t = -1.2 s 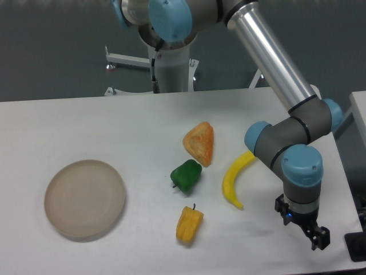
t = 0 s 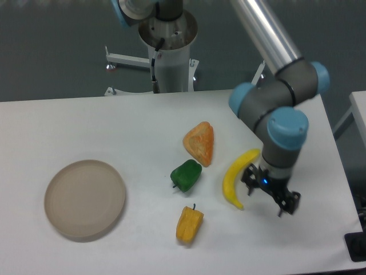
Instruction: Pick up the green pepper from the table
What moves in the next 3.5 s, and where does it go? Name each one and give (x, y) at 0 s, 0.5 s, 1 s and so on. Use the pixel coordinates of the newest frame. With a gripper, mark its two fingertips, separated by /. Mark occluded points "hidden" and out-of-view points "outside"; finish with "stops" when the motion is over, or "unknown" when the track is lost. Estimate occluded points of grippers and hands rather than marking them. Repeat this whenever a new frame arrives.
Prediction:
green pepper: (186, 175) (186, 175) (186, 175) (186, 175) (185, 175) (188, 177) (211, 179) (234, 178)
gripper: (281, 213)/(253, 194) (240, 181)/(212, 166) (206, 175)/(181, 159) (202, 179)/(177, 163) (196, 179)/(172, 162) (189, 177)/(182, 172) (218, 180)/(211, 175) (245, 178)/(238, 173)

